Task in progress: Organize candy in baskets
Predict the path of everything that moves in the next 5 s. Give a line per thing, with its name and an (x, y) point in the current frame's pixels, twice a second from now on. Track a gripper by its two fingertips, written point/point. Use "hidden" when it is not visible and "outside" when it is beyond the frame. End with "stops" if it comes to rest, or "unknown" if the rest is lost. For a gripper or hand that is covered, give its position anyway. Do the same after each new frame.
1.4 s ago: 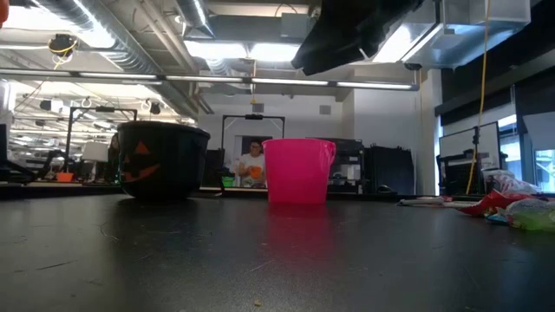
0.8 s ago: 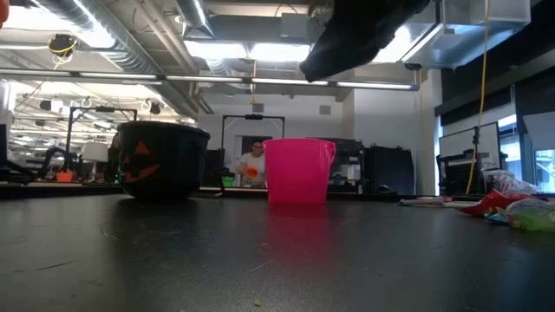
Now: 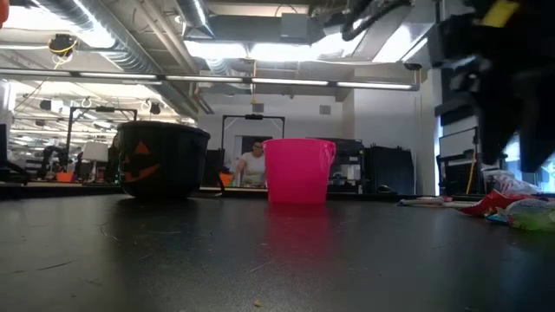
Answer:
green candy in clear wrapper: (531, 215) (527, 210) (524, 204) (484, 170) (387, 124) (322, 115) hidden hidden hidden hidden hidden
left gripper: outside outside (188, 1)/(186, 0) (191, 5)/(189, 2) (194, 9)/(193, 5) (195, 12)/(194, 8) (196, 15)/(195, 11) stops
right gripper: (488, 164)/(529, 172) (504, 179)/(535, 187) (519, 195)/(542, 201) (491, 175)/(504, 181) (390, 134)/(396, 138) (321, 123)/(325, 125) (309, 130)/(313, 132) (325, 124)/(329, 127) (424, 112)/(442, 113) (519, 161)/(535, 164) (549, 200)/(553, 207)

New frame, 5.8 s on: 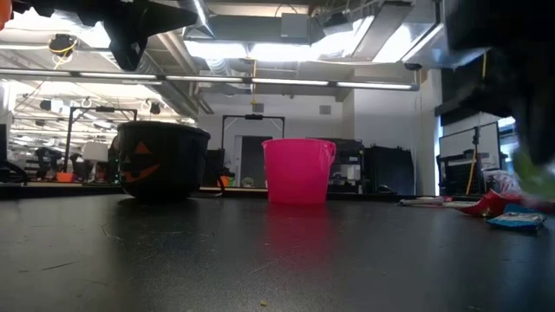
green candy in clear wrapper: (536, 177) (421, 135) (306, 92) (301, 109) (302, 117) (304, 122) hidden hidden hidden hidden hidden
left gripper: (198, 21)/(197, 16) (197, 22)/(195, 9) (196, 23)/(193, 1) (196, 27)/(194, 4) (195, 31)/(193, 9) (194, 36)/(193, 14) (193, 38)/(192, 16) (189, 56)/(190, 37) stops
right gripper: (535, 162)/(542, 164) (419, 121)/(424, 124) (303, 81)/(306, 84) (298, 101)/(301, 105) (299, 108)/(302, 111) (300, 112)/(304, 116) (305, 125)/(314, 131) (395, 158)/(402, 163) (460, 183)/(470, 187) (500, 200)/(510, 202) (502, 205)/(511, 205)

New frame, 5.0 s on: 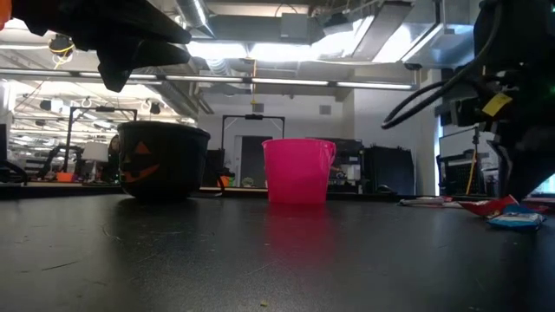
red candy packet: (502, 207) (502, 207) (502, 207) (501, 207) (500, 207) (470, 159) (440, 112) (395, 38) (355, 7) (308, 7) (300, 14)
left gripper: (191, 57)/(192, 38) (191, 57)/(192, 38) (192, 58)/(193, 39) (193, 59)/(194, 40) (193, 61)/(195, 42) (195, 61)/(196, 42) (196, 61)/(198, 42) (204, 36)/(203, 24) (229, 2)/(224, 0) (285, 2)/(281, 0) (290, 4)/(286, 0)
right gripper: (502, 205)/(511, 205) (501, 204)/(509, 205) (504, 205)/(513, 206) (508, 205)/(517, 207) (511, 206)/(521, 209) (482, 158)/(491, 164) (453, 110)/(460, 119) (404, 38)/(409, 46) (356, 8)/(360, 17) (306, 6)/(309, 16) (300, 10)/(301, 24)

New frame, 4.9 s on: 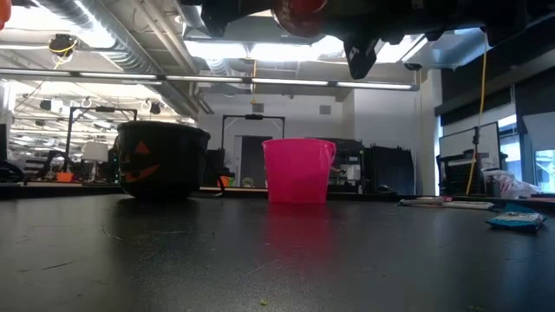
white and blue candy bar: (421, 202) (421, 202) (421, 202) (421, 202) (421, 202) (421, 202) (421, 202) (421, 202) (420, 202) (413, 203) (402, 205)
right gripper: (300, 10)/(302, 23) (299, 6)/(297, 28) (298, 2)/(292, 33) (298, 8)/(293, 39) (297, 17)/(295, 47) (339, 69)/(346, 82) (407, 151)/(421, 150) (418, 183)/(436, 180) (415, 191)/(432, 190) (414, 202)/(429, 202) (404, 191)/(416, 192)

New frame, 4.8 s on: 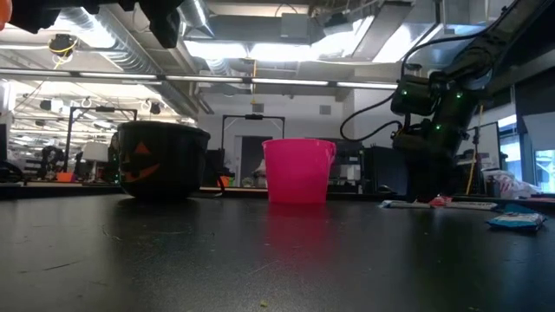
white and blue candy bar: (406, 205) (397, 206) (389, 207) (384, 207) (381, 207) (367, 205) (353, 203) (345, 205) (341, 207) (338, 207) (327, 194)
left gripper: outside outside outside outside outside outside (220, 3)/(218, 0) (220, 8)/(218, 4) (219, 18)/(218, 12) (222, 41)/(221, 28) (225, 60)/(224, 41)
right gripper: (410, 203)/(423, 204) (396, 174)/(405, 175) (382, 145)/(387, 147) (373, 135)/(378, 138) (373, 154)/(380, 157) (367, 167)/(374, 171) (360, 181)/(369, 186) (349, 187)/(358, 191) (338, 191)/(346, 193) (338, 202)/(344, 205) (330, 198)/(334, 202)

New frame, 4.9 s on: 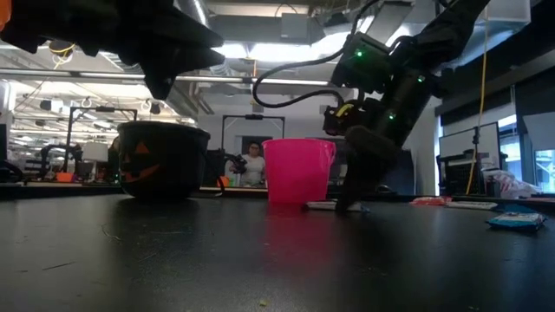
white and blue candy bar: (336, 206) (293, 144) (268, 82) (265, 63) (261, 66) (259, 64) (258, 63) (253, 66) (230, 75) (217, 81) hidden
left gripper: (225, 59)/(224, 41) (229, 64)/(227, 46) (233, 72)/(231, 56) (240, 69)/(237, 50) (239, 63)/(238, 37) (240, 68)/(240, 40) (241, 69)/(242, 44) (239, 61)/(239, 51) (222, 69)/(222, 62) (189, 83)/(188, 78) (161, 81)/(157, 70)
right gripper: (338, 211)/(342, 214) (299, 145)/(304, 151) (270, 80)/(274, 87) (265, 63)/(269, 69) (263, 67)/(268, 73) (258, 62)/(263, 70) (253, 59)/(259, 67) (259, 61)/(265, 70) (286, 57)/(287, 71) (303, 58)/(303, 74) (331, 87)/(334, 97)

